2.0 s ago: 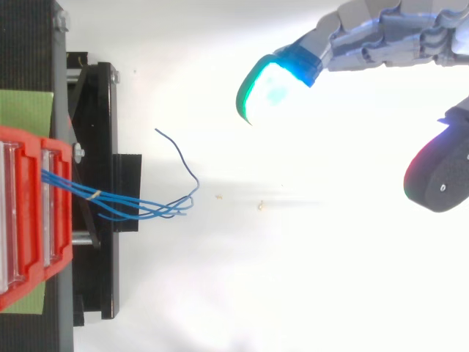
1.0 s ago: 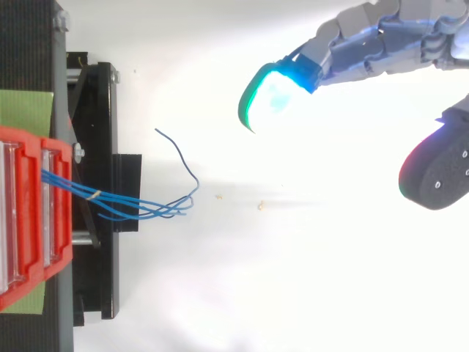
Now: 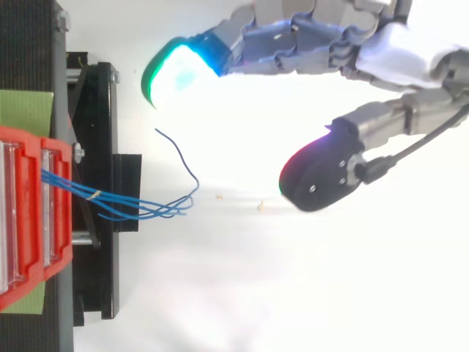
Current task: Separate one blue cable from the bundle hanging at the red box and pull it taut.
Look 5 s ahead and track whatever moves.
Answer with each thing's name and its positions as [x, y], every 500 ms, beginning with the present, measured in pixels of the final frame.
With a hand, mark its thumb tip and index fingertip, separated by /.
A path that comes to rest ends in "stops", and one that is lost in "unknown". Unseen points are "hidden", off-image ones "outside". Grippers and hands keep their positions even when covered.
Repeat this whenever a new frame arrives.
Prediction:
blue cable: [130, 209] [130, 209] [128, 216] [125, 221] [126, 212] [130, 210] [132, 211] [133, 215] [133, 220] [135, 222] [140, 218]
blue cable: [135, 204] [135, 204] [133, 210] [128, 218] [127, 213] [132, 211] [133, 214] [134, 219] [134, 224] [135, 229] [140, 226]
blue cable: [141, 191] [141, 191] [139, 196] [135, 204] [133, 203] [138, 201] [139, 202] [140, 205] [141, 209] [143, 213] [146, 219]
small beige rubber band: [94, 195] [94, 195] [92, 199] [87, 204] [84, 203] [92, 202] [94, 201] [93, 204] [93, 206] [93, 210] [96, 205]
five-fingered robot hand: [281, 191]/[155, 104] [214, 229]/[129, 164] [188, 260]/[108, 202] [174, 275]/[97, 222] [155, 278]/[88, 229] [158, 274]/[104, 228] [158, 263]/[117, 228] [155, 270]/[119, 236] [152, 276]/[121, 244] [139, 269]/[122, 255] [134, 266]/[125, 256]

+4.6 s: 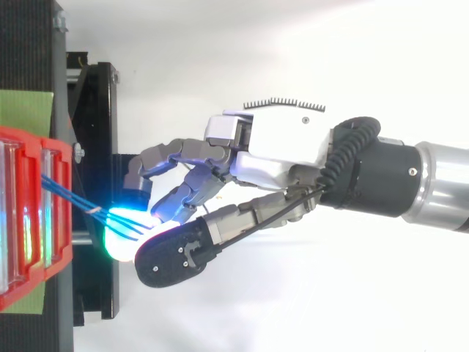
blue cable: [136, 223] [141, 217] [147, 211] [155, 198] [159, 194] [159, 191] [162, 177] [167, 159] [171, 154] [173, 153] [177, 152]
blue cable: [136, 230] [141, 226] [146, 222] [154, 213] [157, 208] [157, 203] [160, 196] [168, 179] [171, 174] [174, 173] [179, 172]
blue cable: [143, 214] [147, 220] [150, 226] [152, 214] [158, 213] [158, 214] [160, 217] [167, 212] [172, 207] [172, 206] [174, 204]
small beige rubber band: [93, 210] [96, 204] [100, 197] [113, 193] [113, 190] [112, 187] [115, 179] [127, 169] [134, 165] [138, 164] [137, 162]
five-fingered robot hand: [136, 268]/[122, 257] [134, 266]/[125, 255] [131, 265]/[129, 253] [156, 283]/[144, 249] [146, 260]/[147, 244] [131, 233]/[146, 239] [138, 244]/[148, 230] [152, 241]/[160, 217] [144, 204]/[166, 211] [147, 204]/[168, 209] [147, 181]/[168, 208]

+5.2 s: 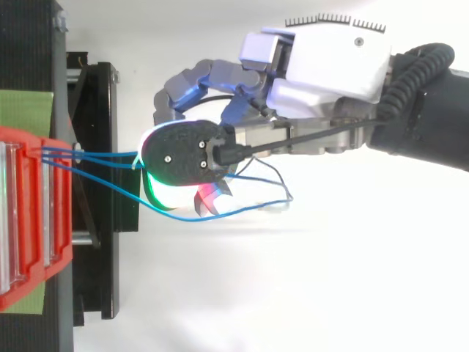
blue cable: [180, 151] [183, 150] [184, 150] [182, 149] [181, 145] [179, 139] [179, 142] [180, 150] [181, 155] [180, 146] [180, 142]
blue cable: [181, 170] [181, 177] [180, 190] [177, 197] [171, 197] [134, 180] [128, 178] [131, 181] [133, 181] [133, 186] [133, 187]
blue cable: [177, 202] [179, 201] [178, 201] [174, 204] [147, 211] [122, 199] [124, 199] [127, 201] stops
small beige rubber band: [136, 161] [140, 163] [150, 164] [146, 161] [142, 158] [140, 155] [132, 156] [129, 160] [134, 163] [139, 160] [139, 158]
five-fingered robot hand: [143, 158]/[169, 207] [148, 186]/[170, 205] [165, 223]/[174, 208] [154, 205]/[169, 208] [154, 213]/[165, 204] [164, 229]/[162, 201] [156, 217]/[150, 200] [150, 211]/[144, 205] [154, 217]/[149, 211] [157, 218]/[154, 207] [158, 223]/[154, 206]

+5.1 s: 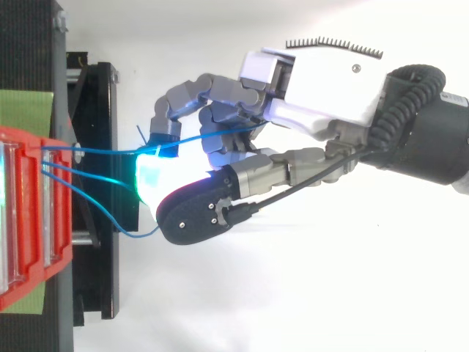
blue cable: [180, 142] [180, 147] [180, 140] [180, 134] [183, 117] [185, 116] [186, 113] [182, 103] [183, 87] [183, 108] [184, 118]
five-fingered robot hand: [158, 224]/[154, 206] [158, 216]/[151, 203] [158, 204]/[153, 193] [157, 191]/[155, 183] [152, 147]/[158, 162] [154, 123]/[162, 159] [155, 103]/[164, 156] [156, 105]/[159, 151] [168, 128]/[160, 137] [165, 155]/[162, 155] [163, 154]/[160, 157]

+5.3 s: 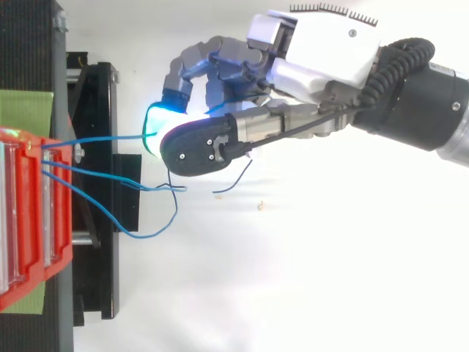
blue cable: [185, 125] [204, 131] [207, 140] [208, 145] [209, 149] [209, 150] [209, 150] [207, 149] [208, 154] [209, 160] [209, 158]
five-fingered robot hand: [161, 154]/[160, 158] [191, 180]/[191, 163] [191, 190]/[191, 175] [188, 185]/[196, 179] [185, 180]/[200, 183] [184, 180]/[201, 184] [182, 174]/[202, 184] [191, 196]/[202, 183] [189, 187]/[203, 184] [186, 177]/[205, 184] [187, 180]/[205, 185]

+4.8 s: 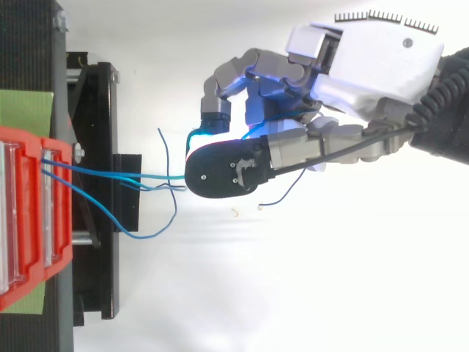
blue cable: [210, 162] [208, 153] [209, 152] [209, 156] [209, 160] [208, 163] [199, 168] [193, 179] [193, 186] stops
five-fingered robot hand: [185, 174]/[205, 185] [191, 190]/[204, 184] [190, 188]/[205, 186] [189, 187]/[206, 187] [187, 187]/[207, 188] [184, 189]/[203, 189] [170, 197]/[189, 194] [163, 213]/[181, 204] [162, 221]/[181, 213] stops

